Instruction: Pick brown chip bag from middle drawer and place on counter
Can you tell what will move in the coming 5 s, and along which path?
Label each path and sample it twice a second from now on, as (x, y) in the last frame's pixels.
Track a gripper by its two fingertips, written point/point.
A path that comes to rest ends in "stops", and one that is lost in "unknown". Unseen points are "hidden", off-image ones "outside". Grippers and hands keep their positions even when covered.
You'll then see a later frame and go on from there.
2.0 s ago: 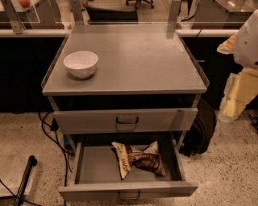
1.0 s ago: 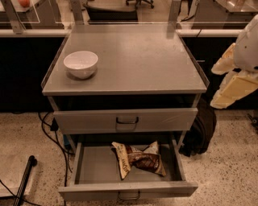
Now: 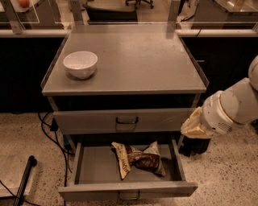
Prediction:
robot gripper: (183, 134)/(181, 129) (181, 137)/(179, 132) (171, 146)/(170, 141) (168, 148)/(167, 143) (164, 150)/(164, 145) (160, 151)/(160, 147) (155, 152)/(156, 148) (151, 154)/(151, 149) (147, 156)/(148, 151) (145, 157)/(145, 152) (142, 161)/(145, 149)

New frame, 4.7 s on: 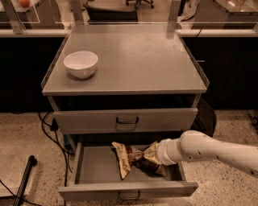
robot gripper: (144, 157)/(144, 152) (142, 163)/(145, 147) (139, 169)/(146, 143) (137, 169)/(144, 145) (138, 167)/(143, 147) (138, 164)/(142, 150) (139, 162)/(142, 152) (139, 160)/(141, 154) (140, 160)/(142, 154) (142, 159)/(144, 153) (144, 158)/(146, 152)

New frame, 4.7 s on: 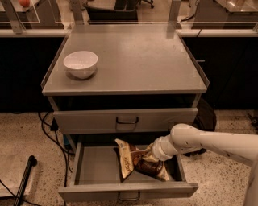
brown chip bag: (140, 160) (142, 159) (143, 157) (144, 155) (142, 147) (142, 126) (141, 118) (142, 100) (145, 76) (147, 60) (150, 54)
robot gripper: (143, 159)/(145, 152) (145, 157)/(147, 151) (147, 156)/(148, 150) (147, 153)/(149, 146) (146, 144)/(147, 138) (147, 122)/(148, 115) (146, 114)/(147, 106) (147, 96)/(148, 87) (150, 72)/(151, 62) (152, 57)/(153, 47) (154, 52)/(156, 43)

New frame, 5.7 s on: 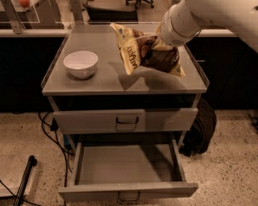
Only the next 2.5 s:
brown chip bag: (147, 50) (149, 53) (150, 56) (151, 58) stops
robot gripper: (152, 49)/(154, 40) (153, 51)/(155, 43) (154, 54)/(156, 46) (154, 57)/(156, 47) (154, 62)/(157, 44) (154, 66)/(158, 42)

